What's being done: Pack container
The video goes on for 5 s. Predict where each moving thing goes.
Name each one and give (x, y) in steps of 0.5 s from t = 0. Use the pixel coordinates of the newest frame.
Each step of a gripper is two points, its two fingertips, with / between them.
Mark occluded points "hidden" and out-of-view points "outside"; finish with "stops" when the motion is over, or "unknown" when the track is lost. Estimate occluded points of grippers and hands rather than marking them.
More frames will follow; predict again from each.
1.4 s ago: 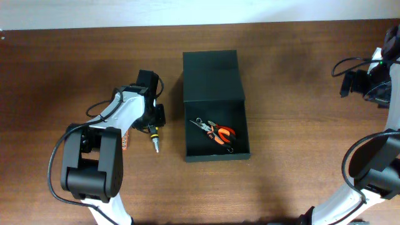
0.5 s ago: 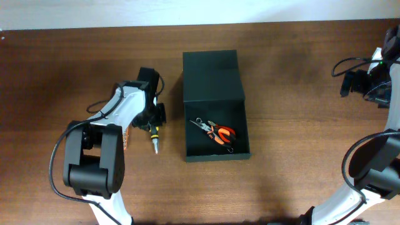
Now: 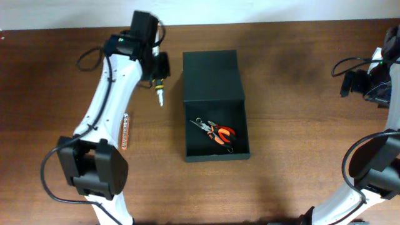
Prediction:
yellow and black screwdriver: (159, 84) (178, 96) (197, 108) (216, 119) (217, 124) (218, 127) stops
robot's left gripper: (157, 73)/(164, 72) (225, 83)/(232, 86) (221, 101)/(228, 105) (223, 108)/(229, 112) (224, 112)/(230, 115) (223, 116)/(229, 119) (217, 113)/(236, 124) (222, 95)/(243, 108) (199, 67)/(228, 81) (148, 53)/(183, 60) (103, 113)/(141, 108)

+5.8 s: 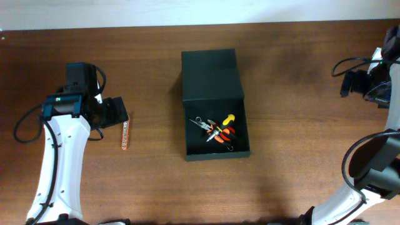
robot's left gripper: (88, 126)/(121, 115) (105, 126)/(135, 122) (111, 127)/(139, 126) (113, 130)/(141, 128) (115, 133)/(142, 131) (113, 133)/(140, 131) (109, 134)/(136, 131) (107, 134)/(135, 131) (109, 137)/(136, 134) (112, 136)/(133, 134) (121, 133)/(126, 132)

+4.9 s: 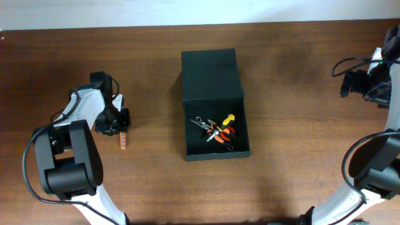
orange socket rail: (123, 131) (121, 131) (116, 110) (175, 88) (204, 98) (211, 107) (211, 116) (212, 121) (210, 120) (209, 121) (209, 123)
robot's left gripper: (119, 134)/(127, 132) (122, 133)/(125, 133) (118, 110)/(120, 110) (176, 89)/(179, 90) (208, 99)/(210, 101) (210, 108)/(213, 109) (213, 113)/(215, 115) (212, 119)/(214, 121) (211, 117)/(212, 118) (210, 119)/(212, 121) (209, 122)/(211, 124)

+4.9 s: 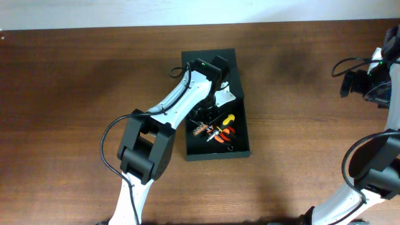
robot's left gripper: (209, 122)/(211, 124) (204, 116)/(216, 129) (206, 104)/(221, 118) (195, 72)/(222, 92) (150, 48)/(185, 61) (81, 45)/(122, 41) (56, 51)/(98, 42) (66, 53)/(102, 45) (111, 73)/(111, 73) (140, 79)/(140, 79) (162, 85)/(162, 85)
robot's right gripper: (343, 96)/(377, 106) (343, 96)/(377, 106) (343, 96)/(377, 106) (343, 96)/(377, 106) (343, 96)/(377, 106) (343, 96)/(377, 106) (342, 85)/(374, 96) (321, 68)/(344, 82) (305, 67)/(306, 68) (281, 71)/(281, 71) (272, 78)/(272, 78)

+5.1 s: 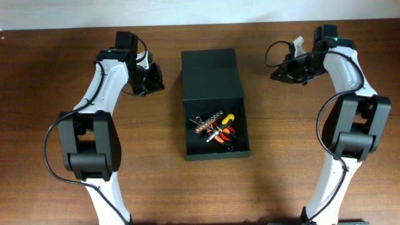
black box with hinged lid: (215, 104) (215, 104) (215, 104) (215, 104) (215, 104) (215, 104) (215, 104) (214, 104) (215, 99) (217, 93) (218, 87)
robot's left gripper: (164, 87)/(164, 87) (171, 90)/(171, 90) (173, 91)/(173, 91) (174, 90)/(174, 90) (176, 95)/(176, 95) (183, 97)/(183, 97) (184, 93)/(184, 93) (184, 89)/(184, 89) (185, 82)/(185, 82) (191, 77)/(191, 77) (193, 74)/(193, 74)
robot's right gripper: (271, 77)/(271, 77) (262, 77)/(262, 77) (259, 84)/(259, 84) (244, 85)/(244, 85) (244, 84)/(244, 84) (244, 90)/(244, 90) (241, 88)/(241, 88) (238, 85)/(238, 85) (236, 80)/(236, 80) (238, 75)/(238, 75) (242, 68)/(242, 68)

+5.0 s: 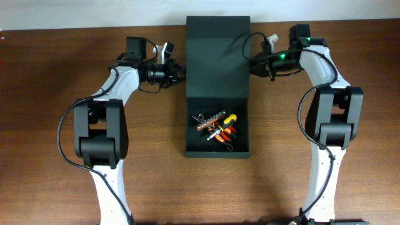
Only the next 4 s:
black box with hinged lid: (218, 87) (219, 90) (220, 95) (220, 103) (219, 124) (219, 129) stops
robot's left gripper: (193, 74)/(193, 74) (193, 70)/(193, 70) (191, 61)/(191, 61) (190, 69)/(190, 69) (190, 85)/(190, 85) (176, 91)/(176, 91) (140, 97)/(140, 97) (129, 99)/(129, 99) (112, 100)/(139, 99)
robot's right gripper: (242, 68)/(242, 68) (243, 68)/(243, 68) (246, 65)/(246, 65) (252, 63)/(252, 63) (260, 56)/(260, 56) (257, 63)/(257, 63) (293, 63)/(296, 63) (322, 112)/(322, 112) (309, 133)/(314, 134)

